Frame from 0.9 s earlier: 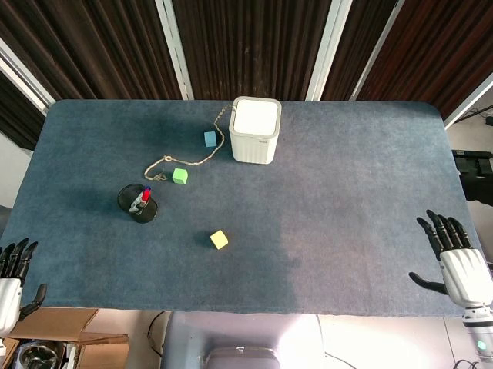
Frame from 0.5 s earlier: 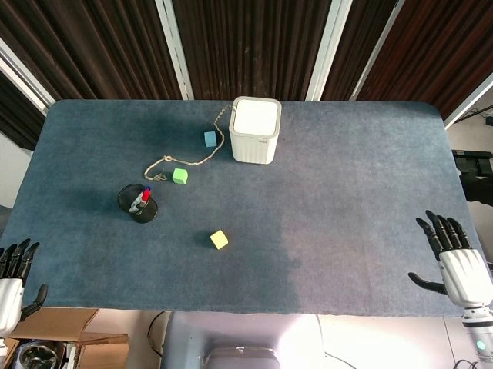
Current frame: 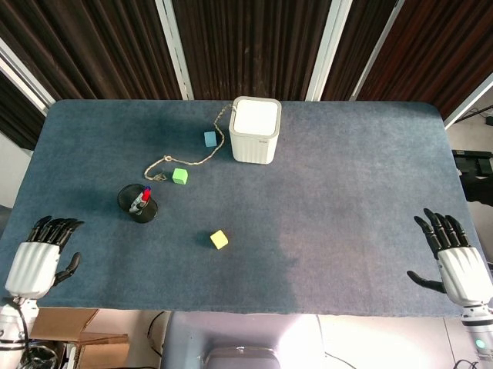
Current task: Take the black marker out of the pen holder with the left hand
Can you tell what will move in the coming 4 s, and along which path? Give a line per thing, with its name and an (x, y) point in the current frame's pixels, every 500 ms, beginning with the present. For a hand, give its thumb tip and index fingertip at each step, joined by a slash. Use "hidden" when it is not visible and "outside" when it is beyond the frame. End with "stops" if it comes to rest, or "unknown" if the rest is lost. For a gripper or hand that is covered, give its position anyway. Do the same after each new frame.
black-capped marker: (138, 201) (138, 201) (138, 201) (138, 202) (137, 208) (145, 203) (175, 195) (211, 202) (220, 200)
black mesh pen holder: (137, 203) (137, 203) (137, 203) (137, 203) (132, 211) (133, 215) stops
red-capped marker: (143, 202) (143, 202) (143, 202) (143, 202) hidden hidden (127, 218) stops
blue-capped marker: (143, 200) (143, 200) (143, 200) (143, 200) hidden hidden (131, 210) stops
left robot hand: (78, 254)/(82, 222) (132, 213)/(141, 188) (142, 209)/(143, 192) (145, 208)/(143, 193) (145, 206)/(143, 194) (150, 197)/(147, 187) (180, 188)/(179, 177) (217, 195)/(220, 180) (205, 195)/(211, 159)

